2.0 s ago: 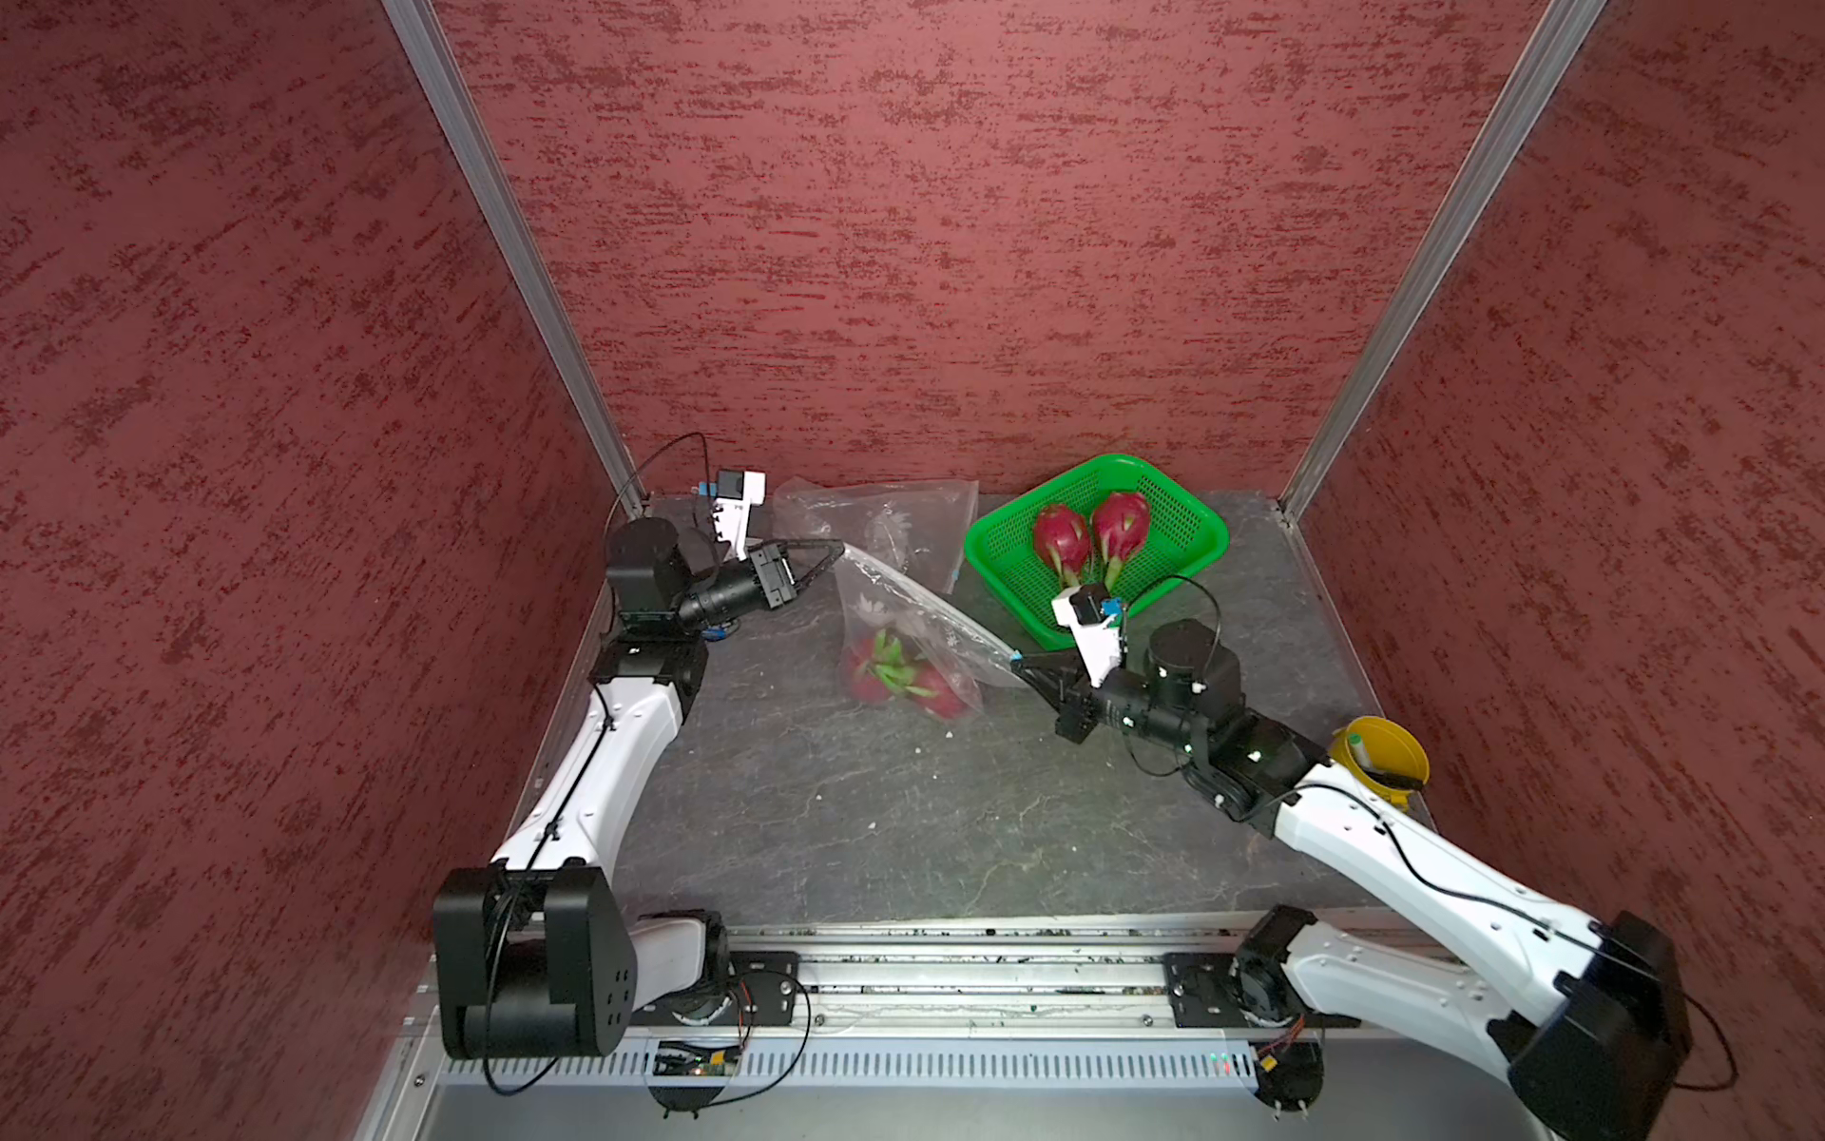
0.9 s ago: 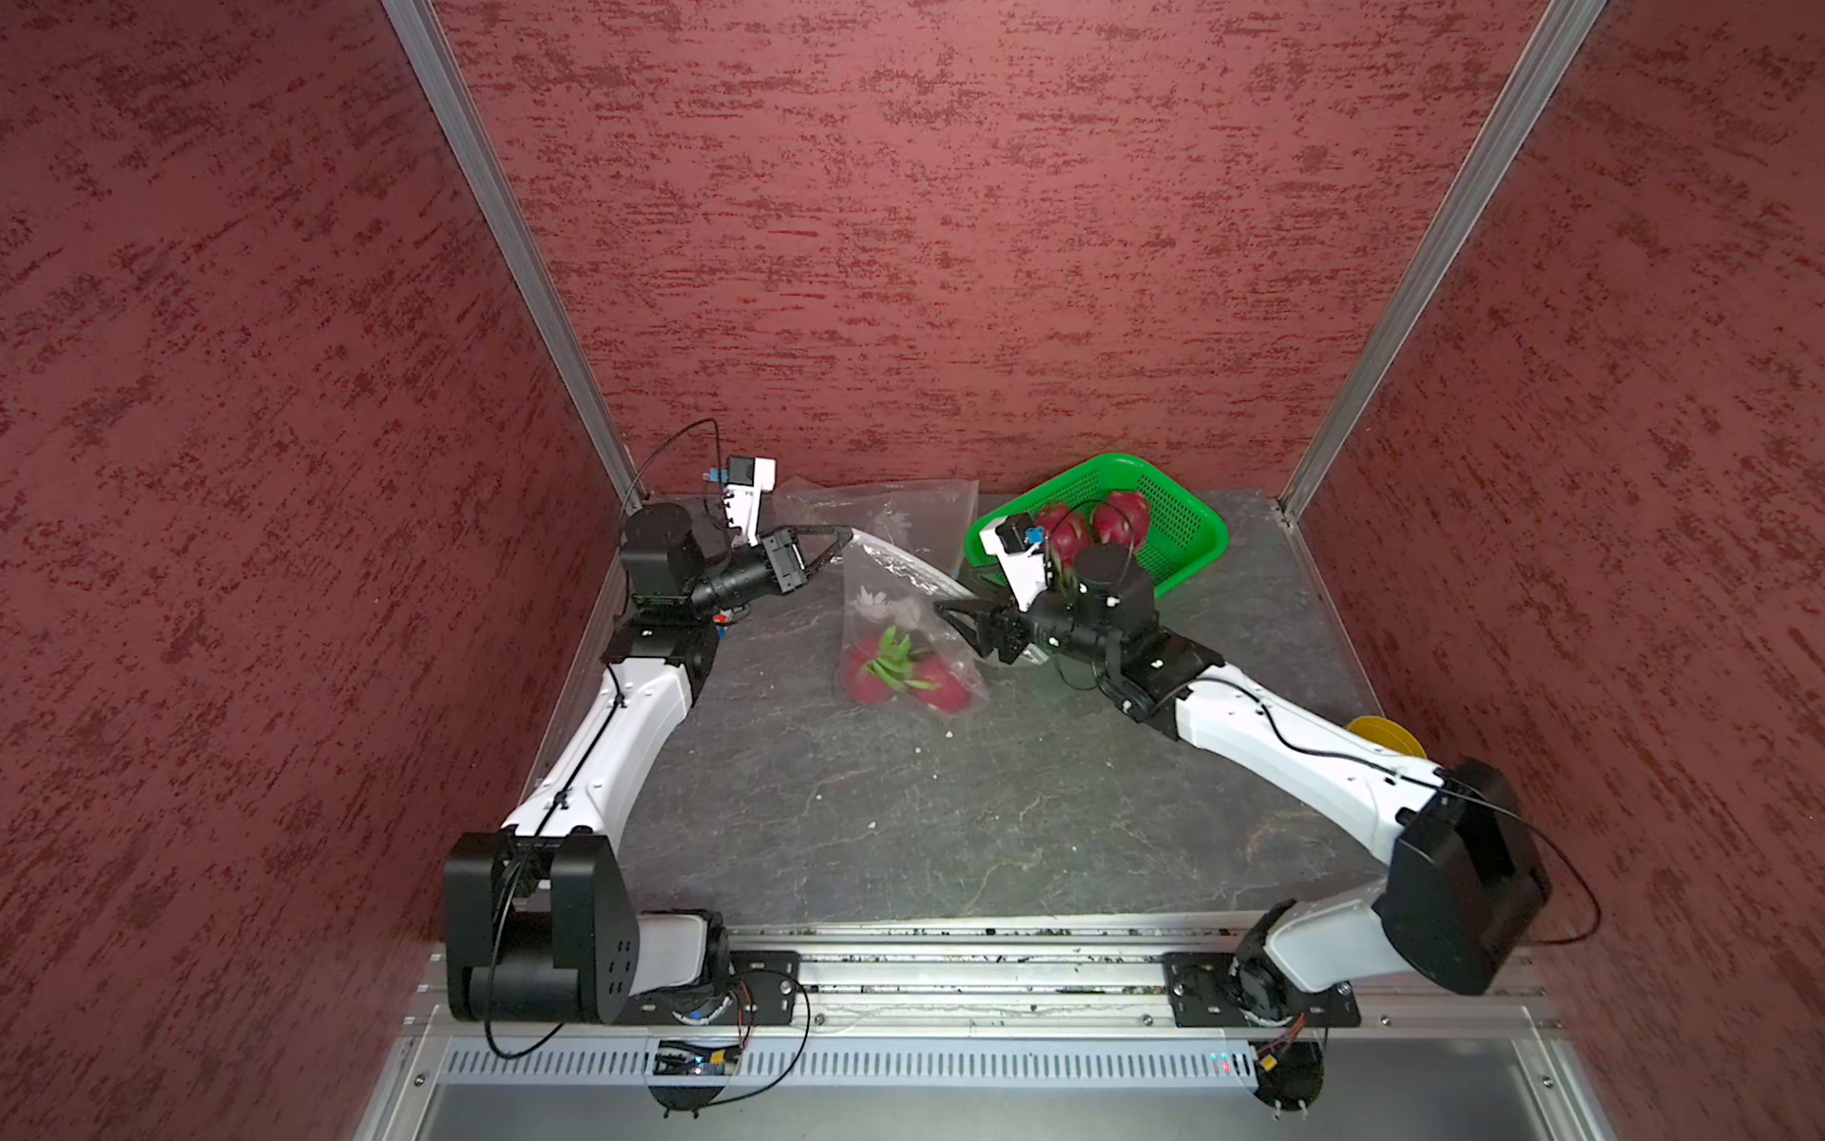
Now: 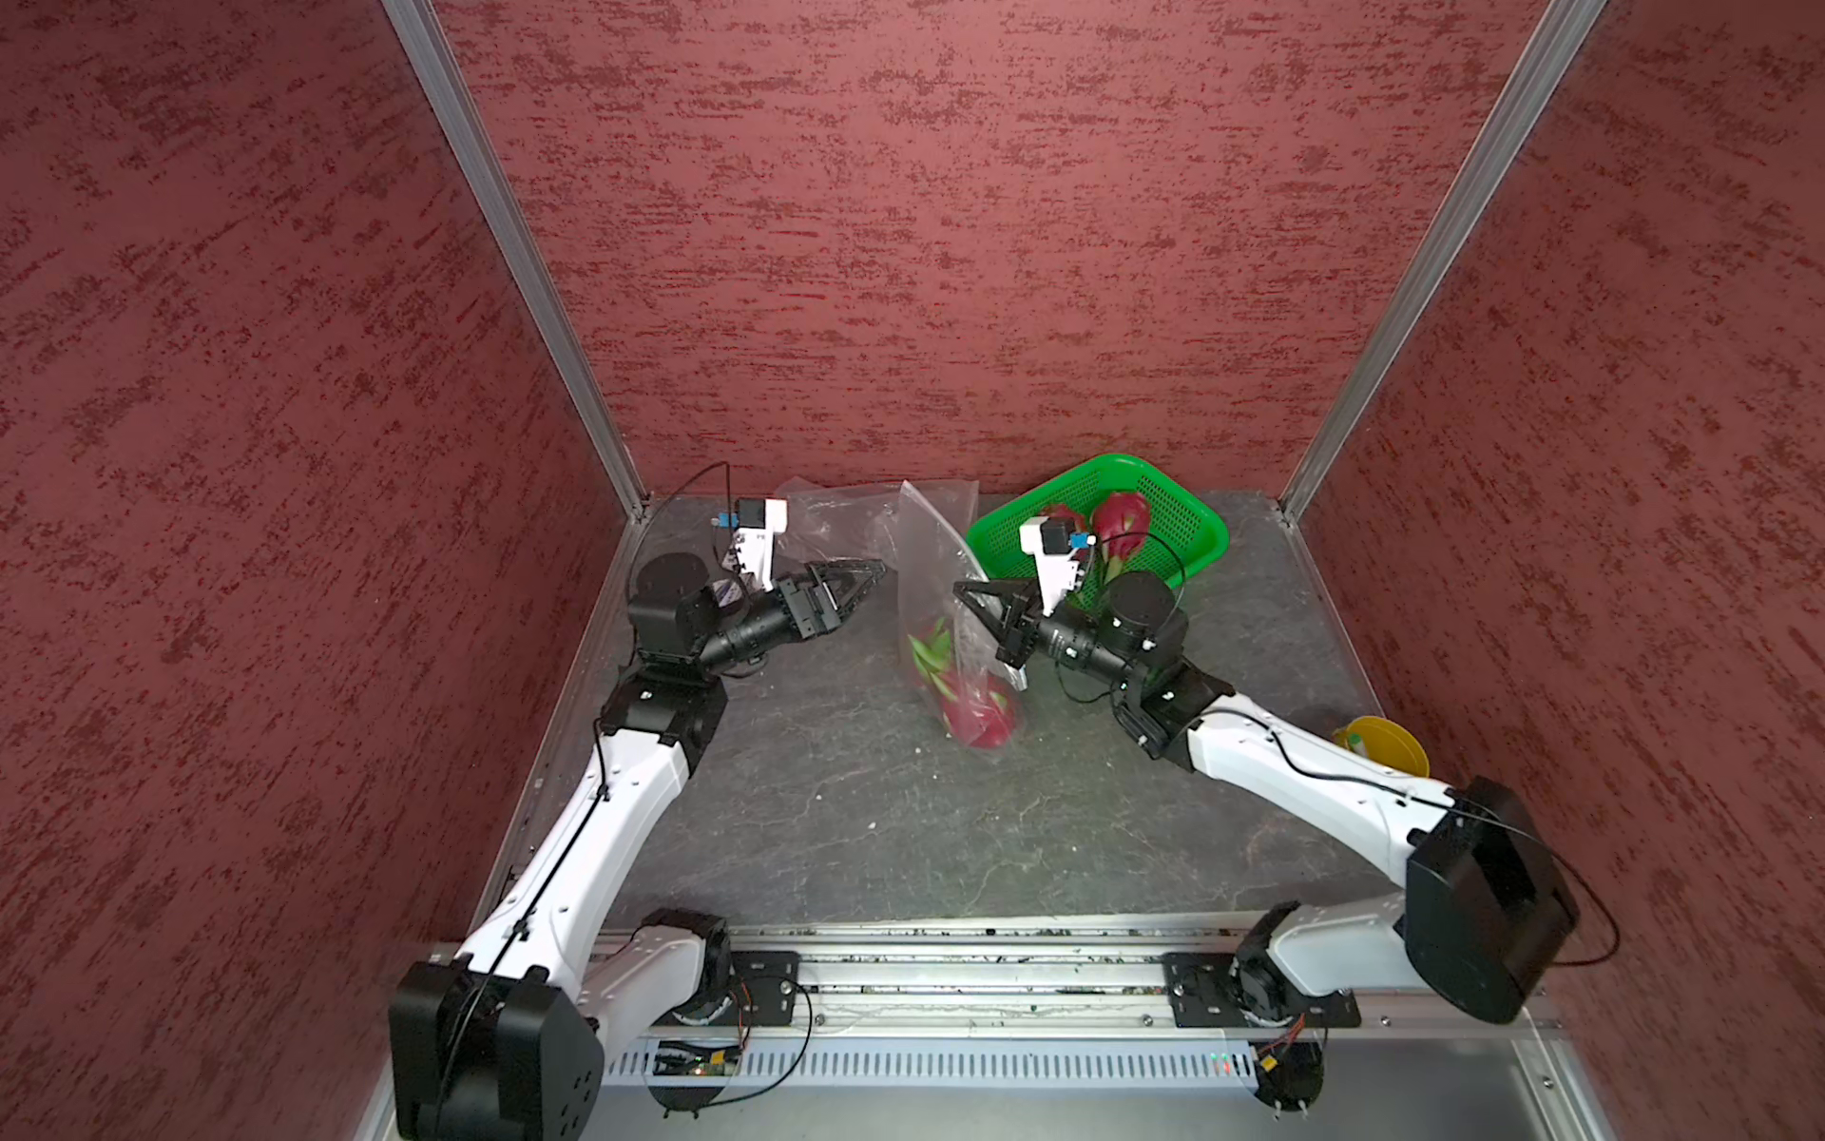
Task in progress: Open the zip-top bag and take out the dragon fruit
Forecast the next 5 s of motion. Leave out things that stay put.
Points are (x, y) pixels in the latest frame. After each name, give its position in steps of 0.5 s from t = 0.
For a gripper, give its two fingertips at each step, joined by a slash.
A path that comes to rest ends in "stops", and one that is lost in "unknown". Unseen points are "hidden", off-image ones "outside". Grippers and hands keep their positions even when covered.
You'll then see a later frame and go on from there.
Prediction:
clear zip-top bag: (955, 619) (958, 628) (958, 628) (950, 640) (943, 641) (938, 638) (934, 645) stops
pink dragon fruit: (975, 707) (961, 716) (961, 716) (957, 722) (954, 723) (950, 722) stops
robot's left gripper: (853, 576)/(882, 568) (916, 607)/(944, 590) (943, 593)/(950, 587) (907, 595)/(920, 582) (924, 609)/(938, 597) (904, 597)/(904, 597) (904, 598)/(905, 597) (906, 601)/(908, 600) (904, 608)/(908, 604) (904, 622)/(905, 622) (906, 620)/(907, 619)
robot's right gripper: (960, 584)/(960, 583) (961, 599)/(961, 599) (964, 605)/(964, 605) (958, 630)/(960, 629) (938, 637)/(941, 635) (938, 621)/(957, 610) (927, 613)/(946, 603) (907, 626)/(918, 616) (924, 626)/(925, 625) (919, 631)/(930, 623) (914, 636)/(914, 636)

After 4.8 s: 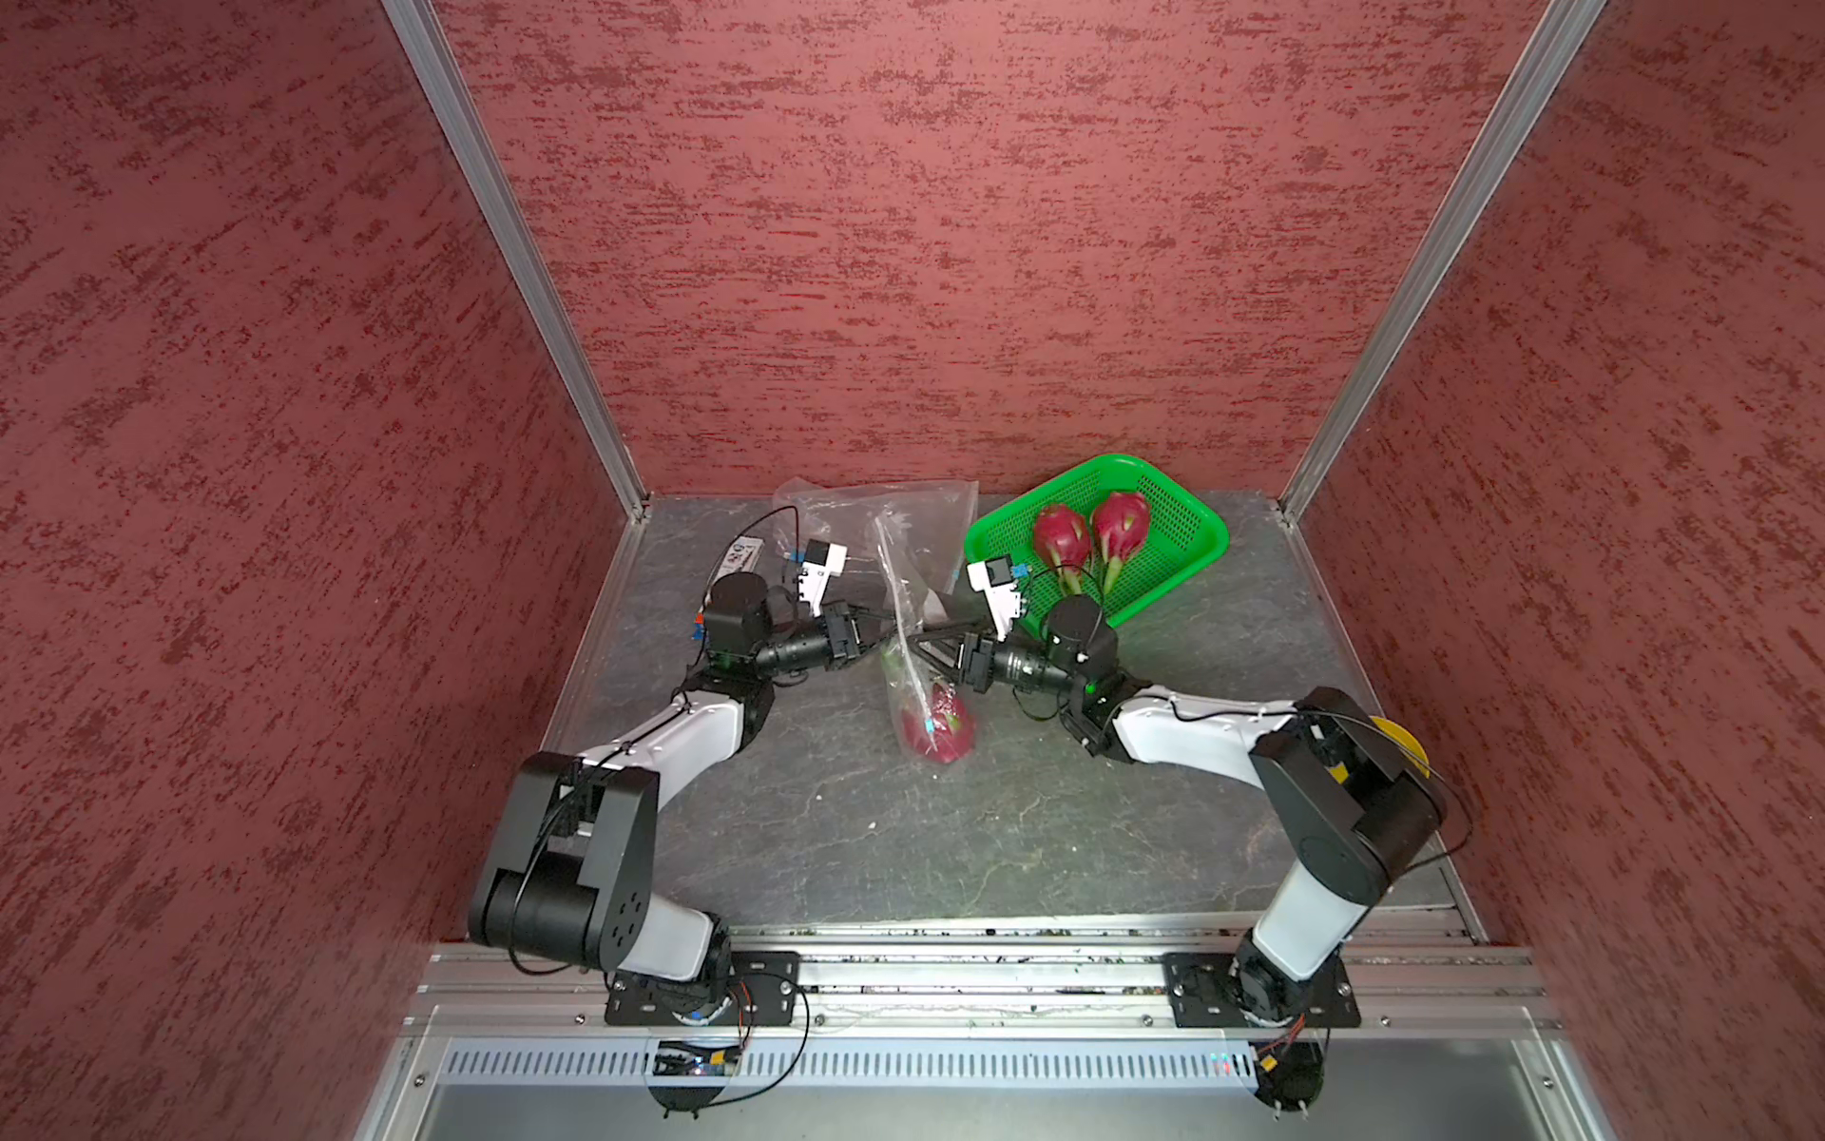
clear zip-top bag: (924, 645) (921, 640) (927, 636) (930, 635) (932, 633) (932, 636) (932, 636) (927, 630) (927, 649) (932, 665) (975, 699)
pink dragon fruit: (938, 725) (938, 725) (938, 725) (938, 725) (938, 725) (938, 725) (938, 725) (930, 722) (907, 729) (890, 733) (918, 733)
pink dragon fruit: (921, 676) (921, 674) (927, 667) (927, 667) (927, 667) (927, 667) (927, 667) (918, 659) (891, 667) (873, 673) (901, 679)
robot's left gripper: (907, 620)/(907, 620) (886, 616)/(887, 616) (869, 612)/(869, 612) (884, 618)/(884, 618) (889, 614)/(889, 614) (891, 615)/(891, 615) (892, 614)/(892, 614) (870, 602)/(870, 602) (875, 570)/(875, 570) (912, 615)/(913, 614) (937, 624)/(939, 623)
robot's right gripper: (909, 640)/(920, 633) (943, 621)/(944, 621) (990, 617)/(991, 617) (979, 615)/(986, 613) (970, 566)/(988, 560) (934, 584)/(952, 579) (945, 588)/(945, 588) (980, 567)/(980, 566) (993, 585)/(994, 585) (1029, 629)/(1029, 629) (1019, 596)/(1021, 596)

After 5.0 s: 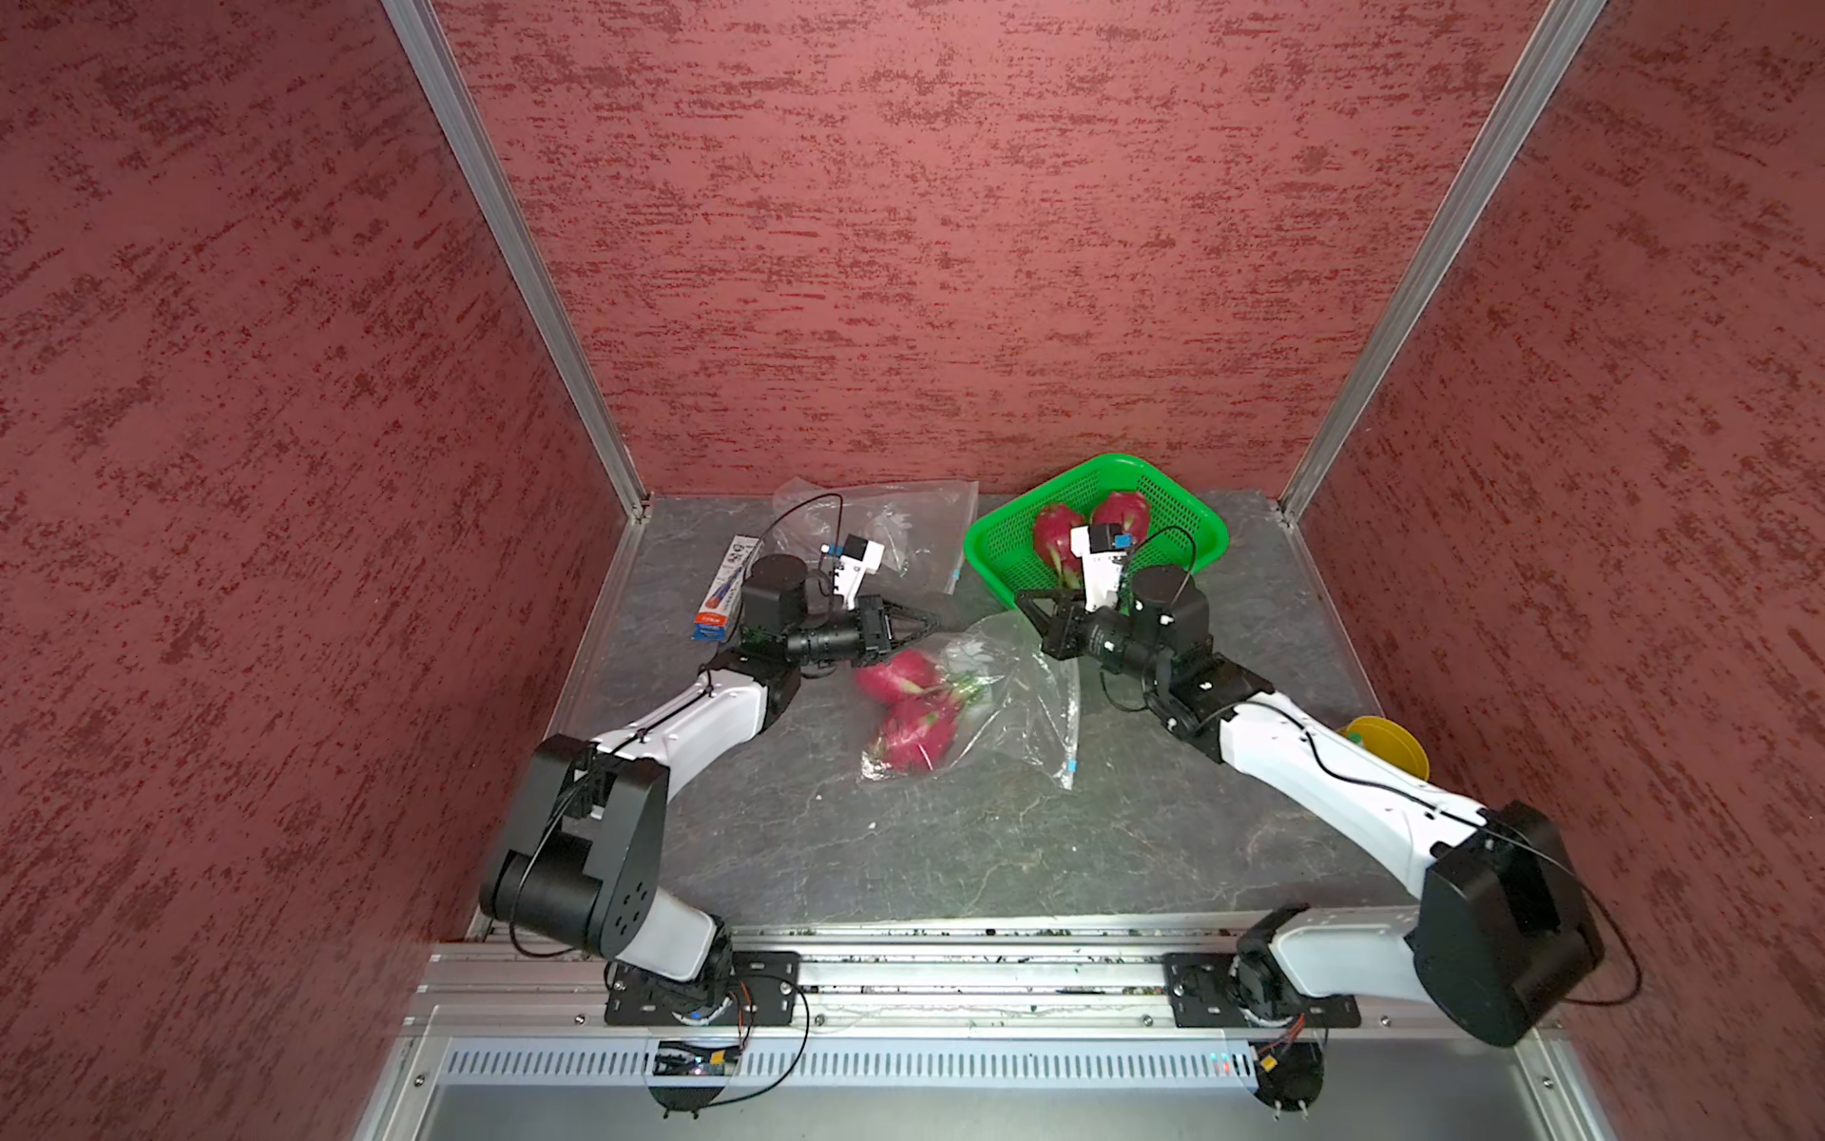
clear zip-top bag: (975, 699) (981, 699) (984, 702) (973, 700) (964, 699) (947, 705) (937, 709) (928, 710) (915, 710) (907, 707) (901, 705)
pink dragon fruit: (918, 733) (918, 733) (918, 733) (913, 735) (910, 736) (908, 738) (904, 738) (897, 736) (886, 741) (881, 730) (878, 722)
robot's left gripper: (937, 624)/(939, 623) (981, 641)/(1000, 634) (1014, 674)/(1037, 674) (980, 670)/(981, 670) (991, 669)/(992, 669) (1000, 665)/(1000, 665) (969, 657)/(974, 655) (886, 679)/(903, 671) (843, 718)/(882, 702) (836, 763)/(872, 739) (833, 762)/(867, 738)
robot's right gripper: (1019, 596)/(1021, 596) (1080, 634)/(1081, 634) (1072, 659)/(1073, 659) (1058, 665)/(1058, 665) (1031, 658)/(1032, 658) (981, 684)/(981, 684) (957, 672)/(959, 672) (948, 714)/(949, 714) (933, 739)/(948, 735) (924, 713)/(937, 717) (917, 714)/(934, 724)

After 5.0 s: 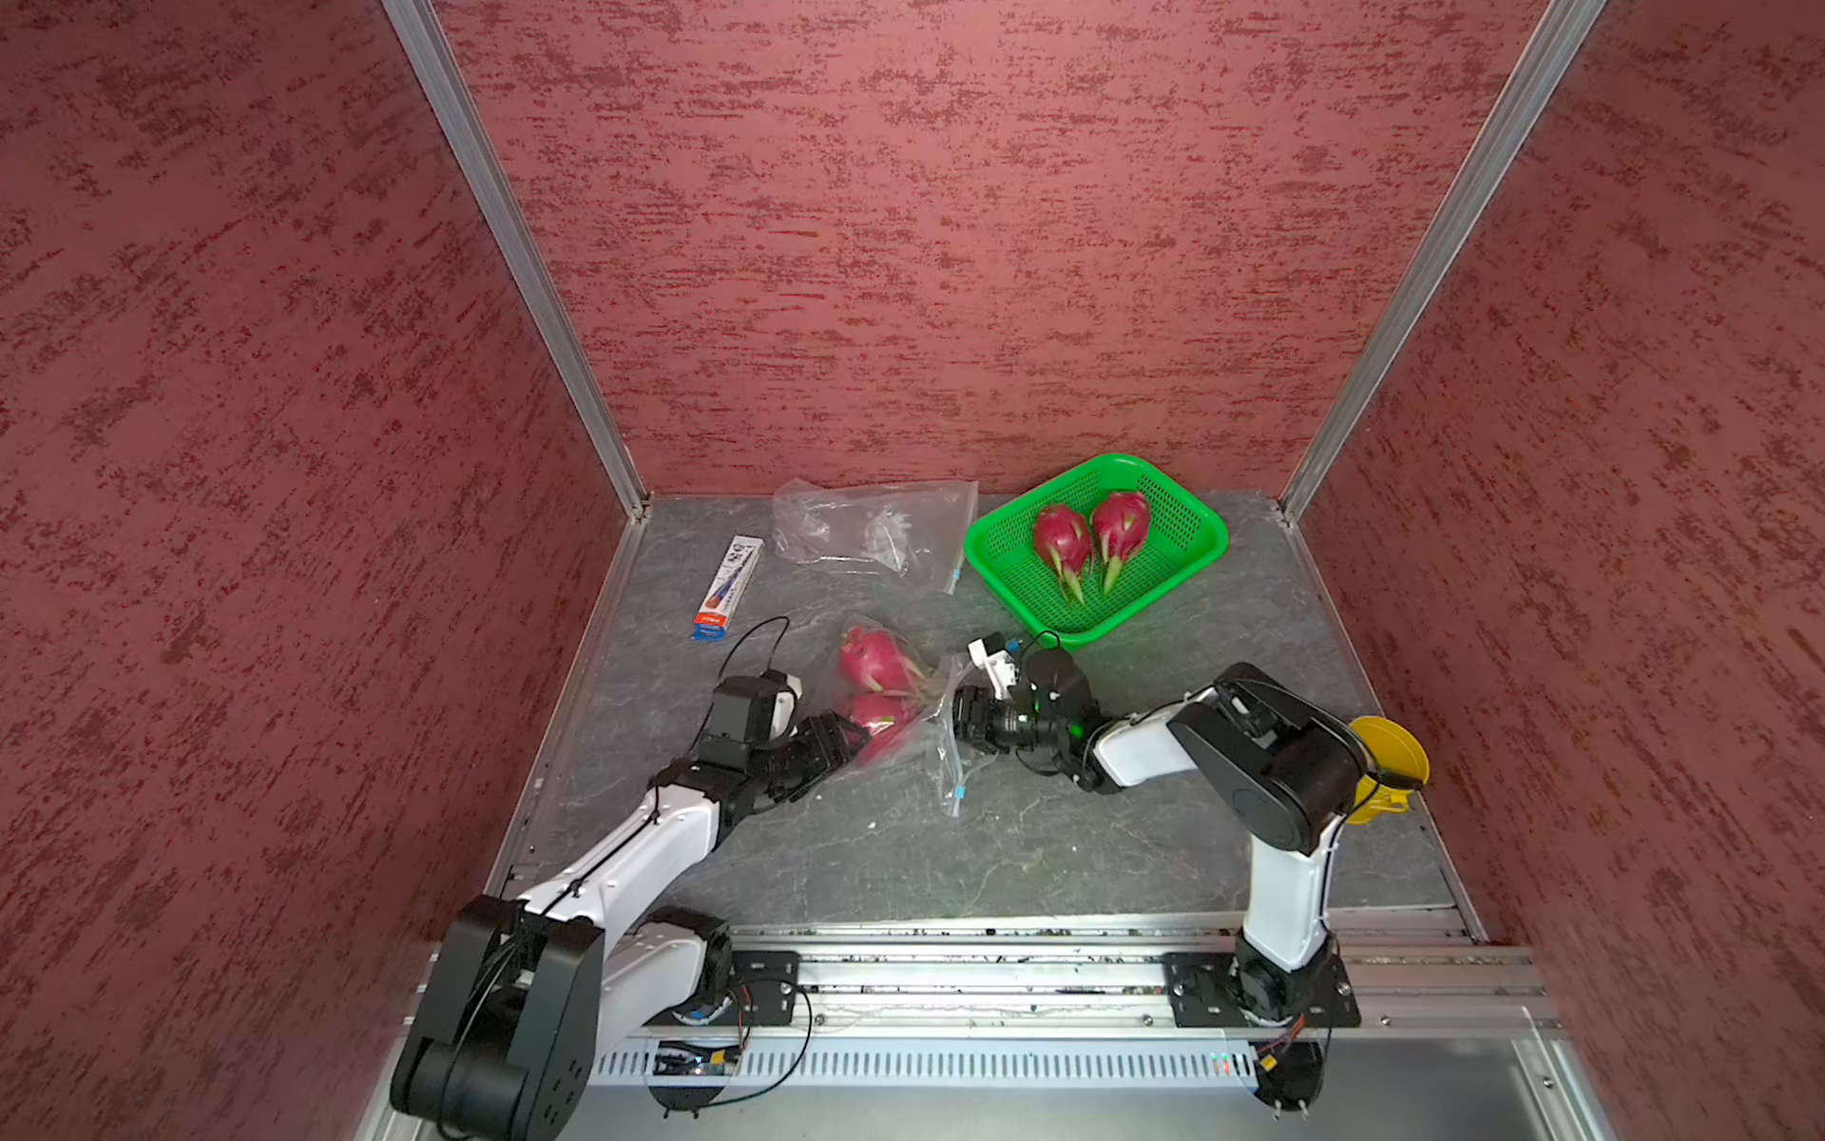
clear zip-top bag: (901, 705) (891, 699) (881, 694) (871, 690) (867, 687) (869, 689) (879, 694) (897, 696) (906, 694) (925, 687) (930, 685)
pink dragon fruit: (878, 722) (870, 718) (862, 714) (856, 710) (856, 710) (858, 710) (875, 709) (900, 703) (917, 696) (969, 681) (1022, 665)
robot's left gripper: (833, 762)/(867, 738) (833, 770)/(866, 746) (806, 679)/(837, 655) (825, 694)/(851, 673) (831, 690)/(855, 673) (830, 688)/(855, 672) (802, 687)/(836, 660) (801, 723)/(834, 693) (824, 712)/(824, 712) stops
robot's right gripper: (917, 714)/(934, 724) (897, 694)/(912, 707) (902, 700)/(912, 707) (894, 687)/(904, 697) (883, 673)/(892, 685) (888, 678)/(889, 679) (907, 670)/(907, 670) (935, 665)/(935, 665) (946, 663)/(946, 663) (1000, 648)/(1000, 648) (1054, 629)/(1054, 629)

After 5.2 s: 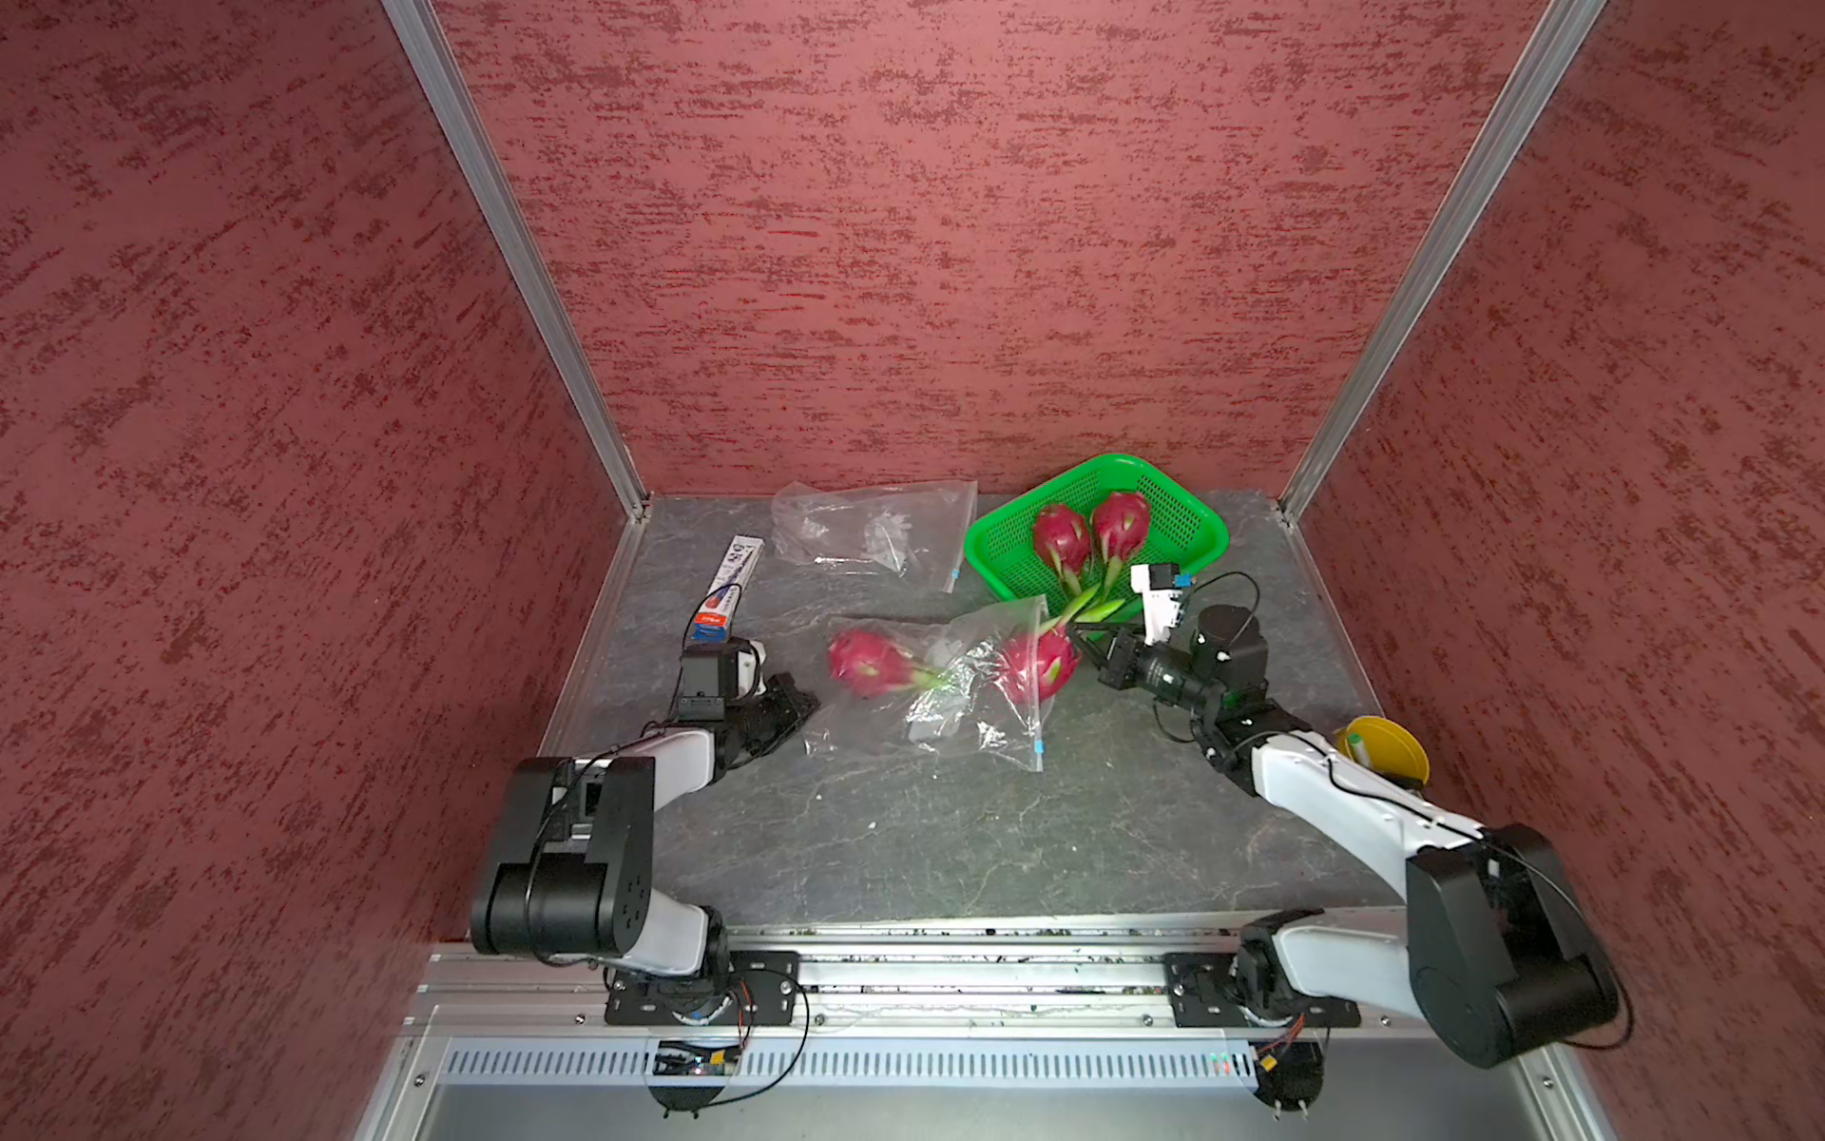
pink dragon fruit: (1044, 659) (1090, 591) (1104, 564) (1076, 592) stops
robot's left gripper: (818, 703)/(819, 703) (818, 703)/(819, 703) (818, 700)/(818, 700) (816, 696)/(818, 693) (796, 693)/(827, 665) (817, 656)/(848, 632) (834, 670)/(864, 646) stops
robot's right gripper: (1070, 627)/(1071, 627) (1129, 582)/(1130, 582) (1144, 529)/(1145, 529) (1097, 564)/(1107, 569) (1114, 546)/(1135, 553) (1100, 663)/(1101, 664) (1028, 723)/(1028, 723) (974, 693)/(976, 694) (947, 699)/(956, 704) (927, 700)/(940, 706) (924, 693)/(925, 693)

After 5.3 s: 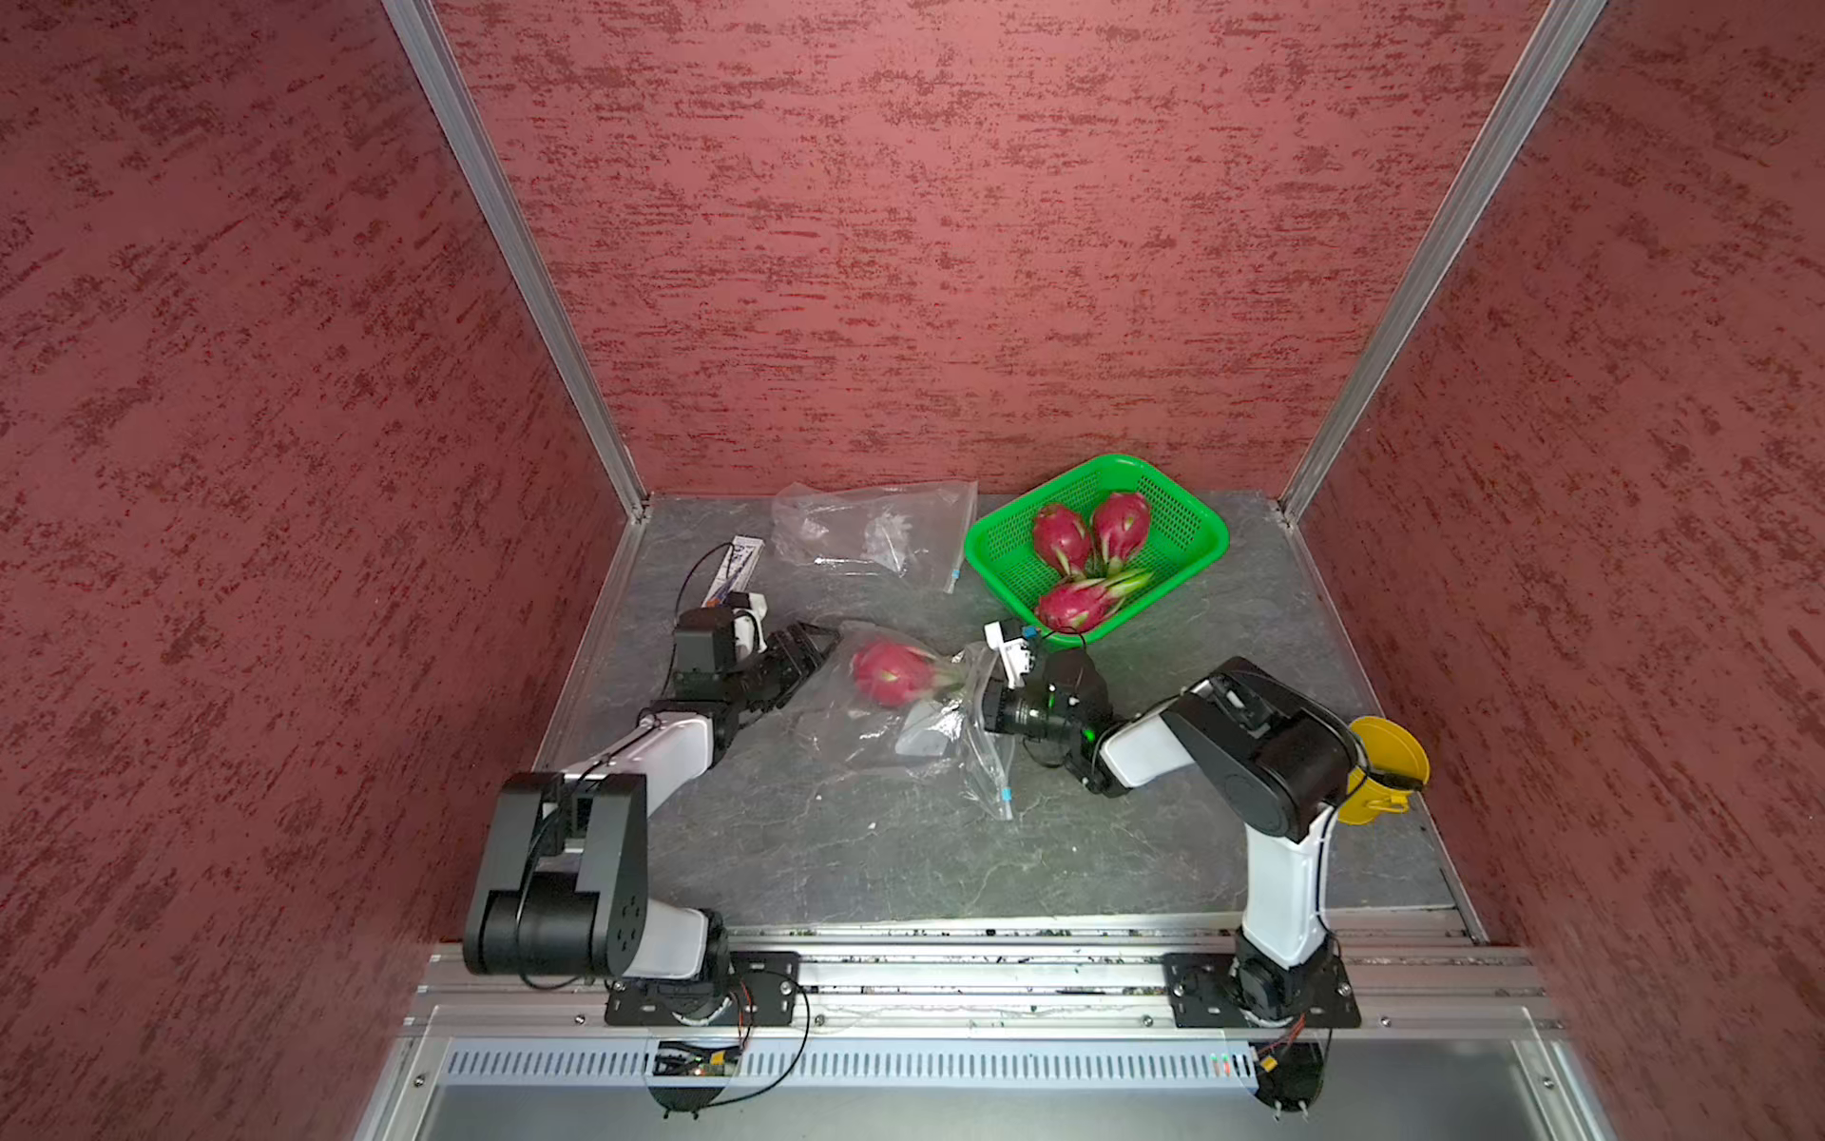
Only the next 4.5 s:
clear zip-top bag: (910, 713) (947, 707) (945, 707) (944, 707) (947, 707) (944, 708) (933, 709) stops
pink dragon fruit: (895, 673) (935, 673) (932, 676) (931, 679) (935, 679) (937, 680) (945, 688) stops
robot's left gripper: (815, 663)/(841, 636) (817, 662)/(842, 632) (865, 656)/(889, 628) (893, 638)/(893, 638) (892, 651)/(892, 651) (891, 651)/(891, 651) (863, 653)/(863, 652) (840, 648)/(840, 647) stops
robot's right gripper: (939, 691)/(939, 691) (973, 688)/(974, 688) (975, 698)/(976, 698) (975, 699)/(976, 699) (975, 691)/(984, 693) (980, 684)/(980, 684) (993, 678)/(993, 678) (1002, 693)/(1003, 694) (993, 666)/(1001, 677) (995, 632)/(999, 645)

